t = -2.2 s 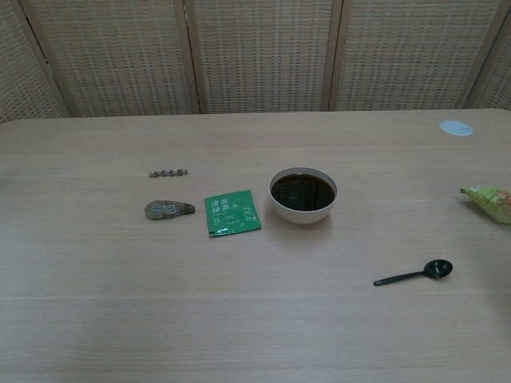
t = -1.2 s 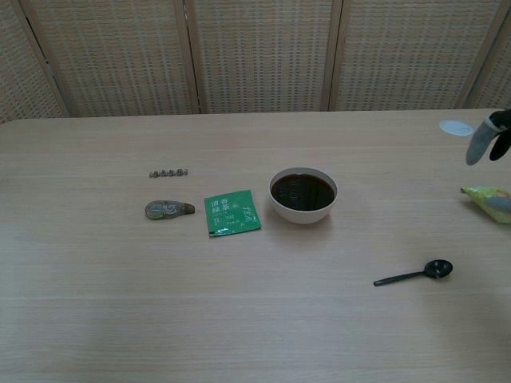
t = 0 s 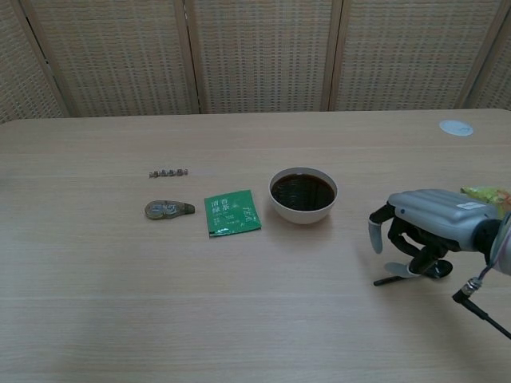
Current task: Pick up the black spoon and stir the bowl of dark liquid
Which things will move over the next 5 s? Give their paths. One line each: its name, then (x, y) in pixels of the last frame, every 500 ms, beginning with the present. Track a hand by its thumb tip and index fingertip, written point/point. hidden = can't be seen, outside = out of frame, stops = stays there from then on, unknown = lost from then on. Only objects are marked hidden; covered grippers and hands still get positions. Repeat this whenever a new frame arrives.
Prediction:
black spoon: (417, 273) (417, 273) (417, 273) (414, 271) (407, 267) (408, 262) (405, 225) (385, 173) (345, 138) (311, 139) (299, 159)
five-fingered robot hand: (386, 266)/(378, 251) (391, 281)/(386, 268) (393, 285)/(389, 274) (390, 284)/(387, 276) (388, 283)/(384, 278) (385, 270)/(382, 267) (388, 221)/(384, 217) (376, 154)/(371, 151) (339, 114)/(335, 111) (306, 117)/(303, 115) (291, 141)/(289, 138)

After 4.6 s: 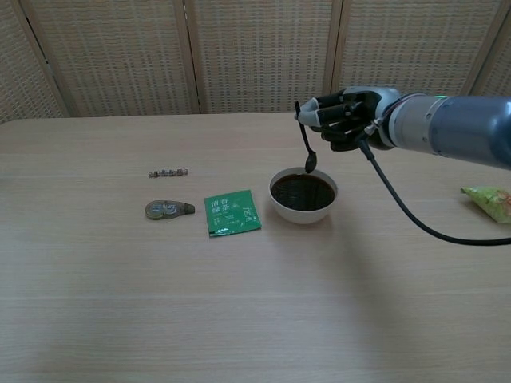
black spoon: (305, 139) (298, 164) (296, 175) (296, 182) (299, 182) (301, 186) (303, 182) (311, 181) (302, 184) (303, 179) (306, 180)
five-fingered robot hand: (300, 118)/(297, 116) (288, 147)/(287, 144) (286, 160)/(284, 157) (284, 169)/(282, 166) (288, 170)/(286, 167) (289, 175)/(286, 172) (293, 170)/(291, 167) (302, 167)/(301, 165) (289, 172)/(287, 168) (293, 166)/(291, 163) (294, 168)/(293, 165)

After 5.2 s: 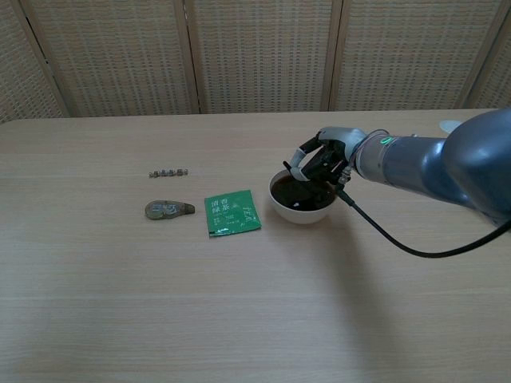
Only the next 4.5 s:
black spoon: (305, 183) (299, 177) (302, 177) (296, 180) (296, 179) (295, 184) (288, 193) stops
five-fingered robot hand: (291, 171)/(290, 168) (285, 164)/(283, 161) (289, 164)/(287, 161) (282, 167)/(281, 164) (282, 166)/(280, 163) (281, 169)/(281, 162) (286, 162)/(289, 144) (329, 131)/(333, 110) (408, 130)/(412, 100) (473, 124)/(481, 90)

